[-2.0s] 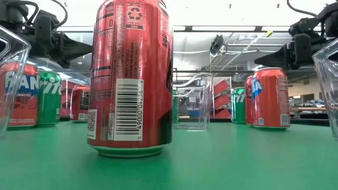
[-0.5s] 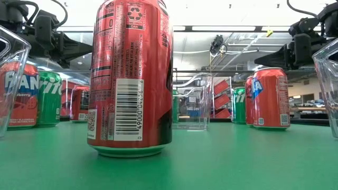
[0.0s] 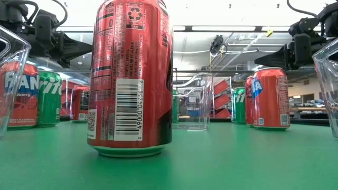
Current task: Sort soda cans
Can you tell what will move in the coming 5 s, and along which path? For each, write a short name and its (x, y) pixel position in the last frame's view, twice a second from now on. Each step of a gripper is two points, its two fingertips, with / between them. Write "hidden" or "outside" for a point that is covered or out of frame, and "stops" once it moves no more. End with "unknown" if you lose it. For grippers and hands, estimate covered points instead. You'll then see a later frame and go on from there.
robot's left gripper: (94, 49)/(93, 48) (93, 37)/(93, 37) (94, 29)/(94, 29) (110, 24)/(110, 24) (111, 38)/(111, 38) (106, 38)/(106, 38) (105, 49)/(105, 49) (93, 54)/(93, 54) (93, 75)/(93, 75) (98, 75)/(99, 76) (94, 75)/(100, 77)
robot's right gripper: (255, 62)/(255, 62) (255, 62)/(255, 62) (255, 62)/(255, 62) (255, 62)/(255, 62) (255, 62)/(255, 62) (254, 56)/(254, 56) (254, 56)/(254, 56) (254, 55)/(254, 55) (255, 50)/(255, 50) stops

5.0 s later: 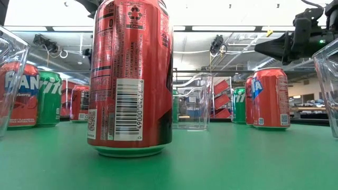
robot's left gripper: (94, 75)/(100, 77) (88, 86)/(95, 87) (89, 90)/(96, 90) (91, 86)/(99, 85) (92, 86)/(100, 85) (93, 86)/(101, 86) (91, 91)/(99, 91) (90, 87)/(98, 87) (88, 88)/(97, 89) (90, 89)/(99, 89) (90, 91)/(99, 91)

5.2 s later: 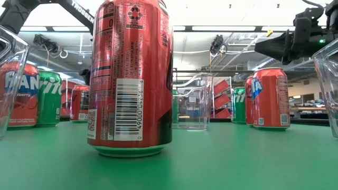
robot's left gripper: (90, 94)/(99, 94) (91, 94)/(97, 94) (92, 95)/(100, 96) (93, 98)/(102, 98) (92, 89)/(99, 89) (113, 70)/(119, 68) (113, 49)/(117, 44) (94, 22)/(94, 7) outside outside outside

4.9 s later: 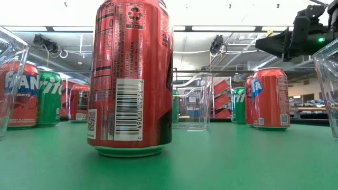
clear plastic bin: (5, 80) (5, 80) (8, 81) (12, 83) (20, 86) (22, 86) (26, 87) stops
robot's left gripper: outside outside outside outside outside outside outside outside (11, 18)/(11, 18) (36, 31)/(41, 28) (8, 46)/(19, 44)
robot's right gripper: (255, 43)/(255, 46) (255, 43)/(255, 46) (255, 43)/(255, 46) (255, 43)/(255, 46) (255, 43)/(255, 46) (255, 43)/(255, 46) (255, 43)/(255, 46) (255, 43)/(255, 46) (253, 50)/(253, 52) stops

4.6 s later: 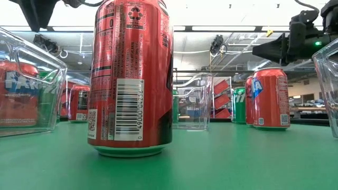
robot's left gripper: (36, 32)/(44, 28) (6, 49)/(16, 48) (11, 48)/(20, 45) (13, 53)/(20, 51) (23, 55)/(28, 54) (20, 50)/(21, 49) (14, 53)/(21, 49) (11, 61)/(16, 60) (18, 68)/(24, 65) (18, 69)/(24, 66) (14, 64)/(22, 62)

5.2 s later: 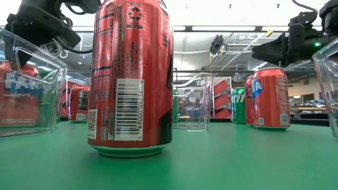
strawberry Fanta can: (18, 95) (20, 93) (29, 81) (43, 62) (43, 41) (16, 40) (3, 56) (1, 76) (0, 88) stops
green Sprite can: (48, 99) (49, 99) (53, 100) stops
robot's left gripper: (9, 70)/(16, 69) (11, 77)/(16, 76) (24, 68)/(27, 67) (42, 42)/(45, 34) (32, 24)/(28, 6) (4, 18)/outside outside outside outside outside outside

